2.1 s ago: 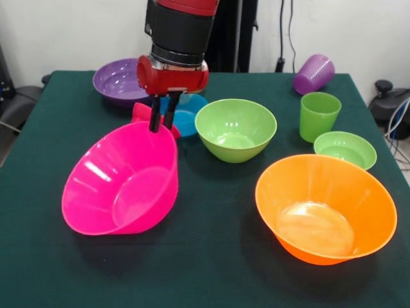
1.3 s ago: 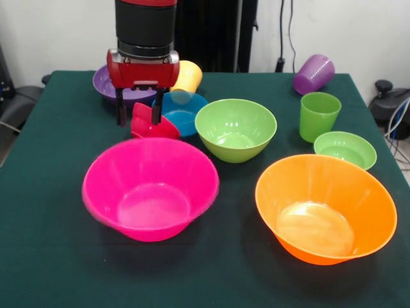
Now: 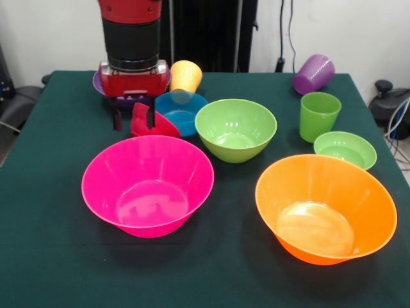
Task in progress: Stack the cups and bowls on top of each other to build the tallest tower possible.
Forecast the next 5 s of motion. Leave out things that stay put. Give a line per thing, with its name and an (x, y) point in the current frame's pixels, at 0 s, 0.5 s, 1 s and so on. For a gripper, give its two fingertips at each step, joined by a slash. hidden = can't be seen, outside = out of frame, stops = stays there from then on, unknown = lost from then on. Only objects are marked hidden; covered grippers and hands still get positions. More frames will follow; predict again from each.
gripper: (145, 128)/(121, 130) (110, 118)/(88, 118) (85, 108)/(63, 108) (96, 114)/(76, 117) (104, 119)/(83, 123) (98, 117)/(75, 120) (108, 114)/(86, 116) (112, 120)/(92, 117) (77, 146)/(65, 138) (67, 160)/(57, 151) (76, 133)/(63, 125)

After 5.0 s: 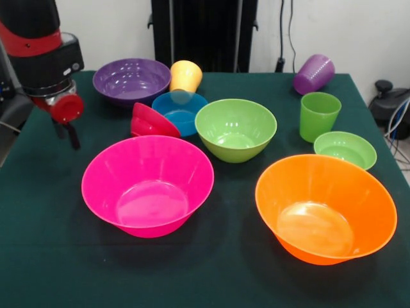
gripper: (75, 149)/(65, 140) (61, 108)/(42, 104) (40, 100)/(17, 100) (27, 93)/(3, 96) (47, 86)/(22, 90) (77, 82)/(56, 91) (95, 83)/(77, 94) (108, 93)/(100, 105) (128, 95)/(128, 106) (135, 99)/(139, 110) (133, 97)/(137, 108)

